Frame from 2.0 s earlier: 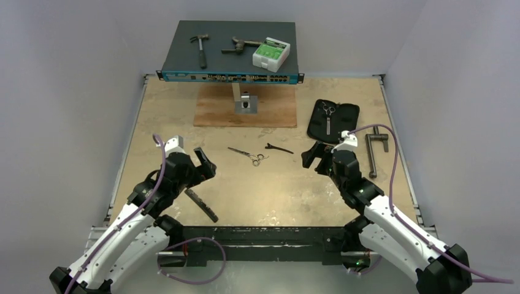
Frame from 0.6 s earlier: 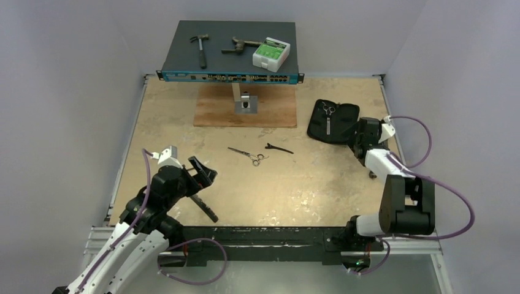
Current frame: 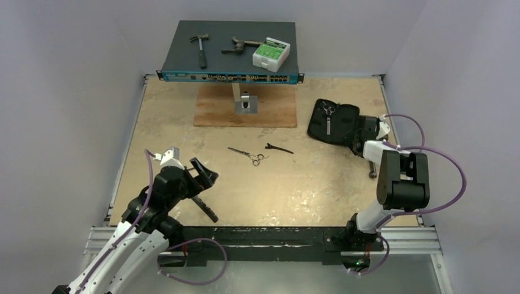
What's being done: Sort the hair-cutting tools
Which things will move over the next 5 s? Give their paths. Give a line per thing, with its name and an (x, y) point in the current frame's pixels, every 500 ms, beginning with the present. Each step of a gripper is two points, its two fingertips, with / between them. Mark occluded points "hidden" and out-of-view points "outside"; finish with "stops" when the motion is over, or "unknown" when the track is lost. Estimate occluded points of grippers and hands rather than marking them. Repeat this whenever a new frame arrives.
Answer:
black zip case: (334, 122) (330, 129) (327, 141) (311, 157) (312, 167) (308, 178) (301, 182) (301, 182) (301, 182) (299, 183) (284, 190)
silver thinning scissors: (329, 119) (326, 127) (323, 139) (306, 156) (307, 165) (301, 176) (294, 180) (294, 180) (294, 180) (292, 182) (274, 189)
black hair clip: (279, 148) (279, 148) (279, 148) (276, 149) (276, 150) (274, 152) (271, 154) (271, 154) hidden hidden (270, 155)
robot's left gripper: (199, 184)/(216, 174) (202, 184)/(219, 175) (203, 184)/(219, 175) (209, 185)/(226, 176) (214, 184)/(230, 176) (226, 188)/(243, 182) (242, 188)/(260, 184) (262, 179)/(278, 177) (267, 181)/(277, 181) (275, 183)/(275, 183) (257, 192)/(257, 192)
robot's right gripper: (347, 139)/(351, 145) (349, 138)/(349, 138) (348, 151)/(348, 151) (331, 171)/(331, 171) (332, 181)/(332, 181) (329, 195)/(329, 195) (322, 196)/(327, 200) (322, 186)/(332, 194) (323, 177)/(332, 184) (321, 171)/(330, 178) (320, 167)/(329, 174)

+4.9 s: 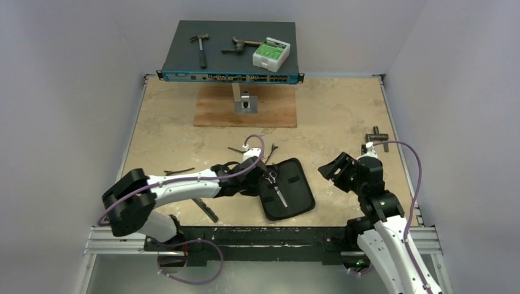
black zip case: (287, 189) (263, 197) (257, 198) stops
silver thinning scissors: (276, 188) (258, 196) (252, 196) stops
black hair clip: (270, 155) (269, 157) (269, 157) (269, 157) (270, 157) (272, 157) (276, 152) hidden hidden (280, 180) hidden
robot's left gripper: (260, 190)/(260, 190) (239, 195)/(239, 195) (227, 190)/(236, 192) (220, 188)/(233, 188) (217, 192)/(230, 191) (220, 192)/(232, 191) (220, 191)/(232, 191) (223, 192)/(233, 191) (238, 190)/(238, 190) (238, 186)/(238, 186) (237, 186)/(237, 186)
robot's right gripper: (320, 168)/(330, 175) (313, 164)/(322, 170) (289, 153)/(300, 156) (272, 146)/(281, 148) (271, 147)/(277, 148) (275, 149)/(275, 149) (280, 141)/(280, 141) (273, 164)/(273, 164) (280, 167)/(280, 167) (282, 168)/(282, 168) (280, 171)/(280, 171)

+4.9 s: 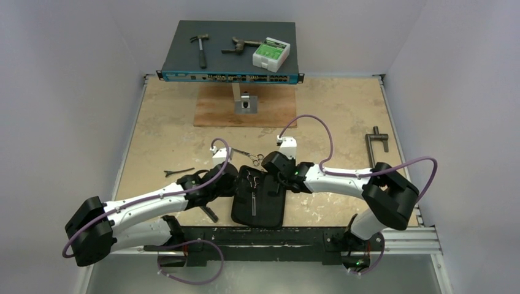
black zip case: (259, 197) (259, 197) (258, 197) (256, 199) (253, 202) (248, 204) (245, 203) (247, 200) (250, 199) (252, 198) (254, 198)
silver thinning scissors: (253, 195) (253, 195) (253, 195) (251, 196) (248, 199) (243, 200) (241, 199) (242, 197) (245, 196) stops
black hair clip: hidden hidden hidden hidden hidden hidden (262, 193) (263, 188) (265, 184) stops
robot's left gripper: (237, 186)/(237, 186) (236, 186)/(236, 186) (235, 187)/(235, 187) (235, 186)/(235, 186) (233, 185)/(233, 185) (229, 185)/(229, 185) (225, 185)/(225, 185) (228, 183)/(228, 183) (229, 185)/(229, 185) (228, 187)/(239, 186) (220, 190)/(232, 189)
robot's right gripper: (280, 171)/(280, 171) (277, 169)/(277, 169) (275, 164)/(275, 164) (272, 173)/(272, 173) (270, 182)/(270, 182) (266, 186)/(267, 186) (264, 186)/(274, 185) (272, 190)/(278, 190) (278, 183)/(278, 183) (279, 180)/(279, 180) (279, 176)/(279, 176)

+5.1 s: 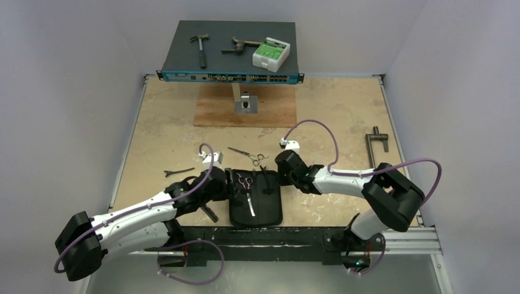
black hair clip: (266, 180) (267, 180) (267, 180) (268, 180) (266, 179) (262, 178) (262, 178) (262, 178) (261, 181) (258, 188) (258, 191)
robot's left gripper: (226, 189)/(238, 188) (231, 194)/(242, 193) (232, 199)/(241, 199) (241, 192)/(241, 192) (239, 189)/(239, 189) (239, 188)/(239, 188) (238, 189)/(238, 189) (238, 189)/(238, 189) (235, 188)/(235, 188) (232, 189)/(232, 189) (231, 189)/(231, 189)
robot's right gripper: (279, 176)/(279, 176) (279, 175)/(279, 175) (279, 175)/(279, 175) (279, 175)/(279, 175) (278, 171)/(284, 171) (267, 162)/(274, 161) (260, 168)/(266, 167) (260, 170)/(263, 170) (262, 171)/(262, 171) (259, 180)/(259, 180) (254, 183)/(260, 183)

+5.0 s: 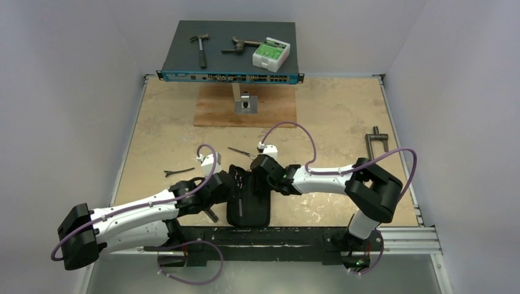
black zip case: (249, 197) (249, 196) (249, 196) (250, 196) (251, 196) (251, 197) (250, 194) (245, 198) (247, 197) (254, 197) (259, 197)
silver thinning scissors: (241, 195) (240, 193) (240, 193) (241, 193) (242, 194) (242, 194) (240, 193) (234, 196) (238, 196) (245, 194) (253, 193)
black hair clip: (258, 191) (258, 191) (258, 191) (258, 191) (259, 192) (259, 193) (258, 192) (254, 195) (259, 194) (265, 195) (274, 197)
robot's left gripper: (231, 189)/(231, 189) (231, 188)/(231, 188) (232, 188)/(232, 188) (233, 188)/(233, 188) (233, 188)/(233, 188) (233, 188)/(233, 188) (232, 187)/(232, 187) (226, 191)/(226, 191) (229, 192)/(229, 192) (238, 189)/(238, 189) (240, 184)/(253, 183)
robot's right gripper: (254, 184)/(261, 183) (262, 176)/(269, 175) (252, 165)/(258, 164) (255, 168)/(256, 167) (260, 172)/(261, 172) (261, 179)/(262, 179) (261, 182)/(269, 180) (267, 171)/(277, 170) (263, 177)/(272, 175) (275, 184)/(276, 184) (286, 187)/(286, 187)

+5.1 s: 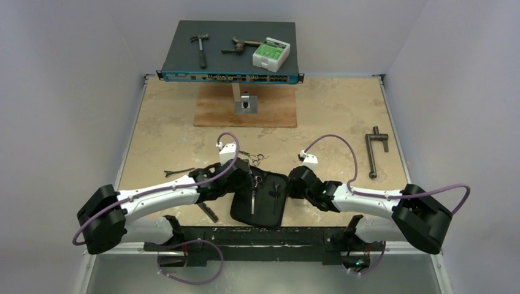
black hair clip: (179, 171) hidden (179, 171) (179, 171) (182, 167) (197, 167) (227, 180) (242, 188) hidden hidden hidden
robot's left gripper: (236, 182)/(251, 180) (189, 176)/(203, 163) (172, 175)/(177, 161) (174, 175)/(176, 165) (177, 171)/(177, 171) (193, 158)/(193, 158) (232, 181)/(232, 181) (246, 192)/(246, 192) (265, 189)/(265, 189) (266, 189)/(266, 189) (254, 176)/(266, 184)
robot's right gripper: (287, 187)/(287, 187) (288, 188)/(288, 188) (287, 186)/(287, 186) (287, 185)/(287, 185) (287, 185)/(287, 185) (287, 184)/(287, 184) (289, 184)/(289, 184) (280, 177)/(292, 176) (264, 180)/(273, 177) (265, 181)/(268, 180) (267, 177)/(267, 176)

